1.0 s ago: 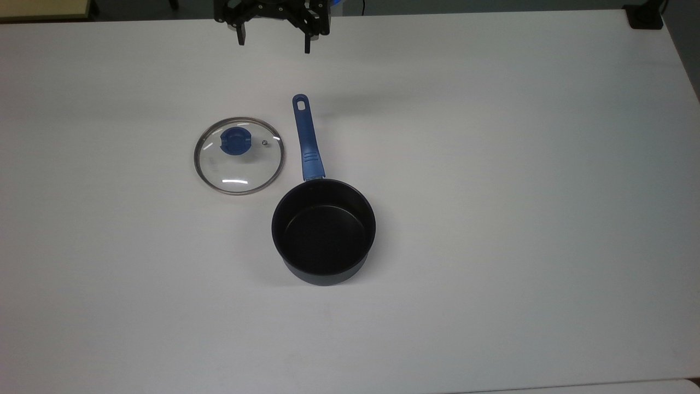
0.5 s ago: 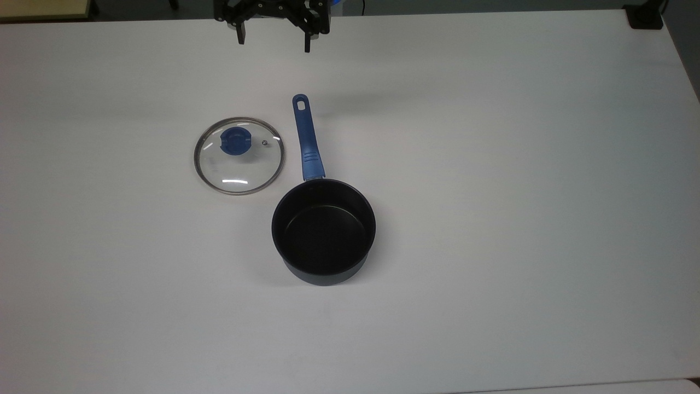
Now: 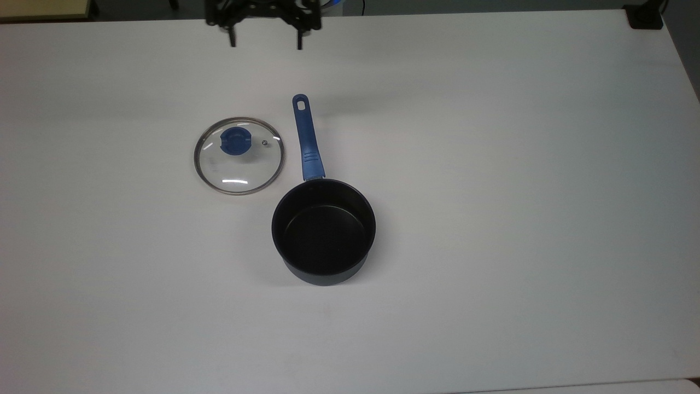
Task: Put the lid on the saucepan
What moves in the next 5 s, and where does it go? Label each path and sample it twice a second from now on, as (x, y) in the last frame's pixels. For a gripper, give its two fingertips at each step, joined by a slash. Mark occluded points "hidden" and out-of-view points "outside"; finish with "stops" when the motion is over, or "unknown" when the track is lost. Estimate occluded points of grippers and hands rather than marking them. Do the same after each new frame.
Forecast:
glass lid with blue knob: (238, 154) (238, 154) (238, 154) (238, 154) (241, 154) (242, 154) (242, 154) (236, 153) (221, 155) (239, 175) (317, 210)
black robot gripper: (233, 46)/(300, 49) (182, 91)/(241, 87) (197, 131)/(250, 121) (216, 148)/(262, 140) (222, 152)/(262, 144) (220, 153)/(261, 149) (222, 152)/(261, 150) (217, 150)/(254, 148) (203, 149)/(238, 151) (220, 163)/(259, 168) (300, 193)/(341, 198)

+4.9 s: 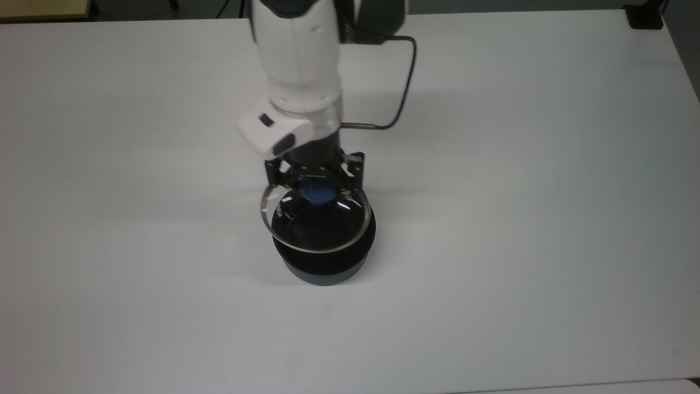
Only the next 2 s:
glass lid with blue knob: (316, 208) (320, 219) (320, 224) stops
black robot gripper: (300, 192)/(340, 196) (303, 202)/(343, 207) (296, 212)/(350, 218) (292, 180)/(352, 185) (269, 94)/(335, 102)

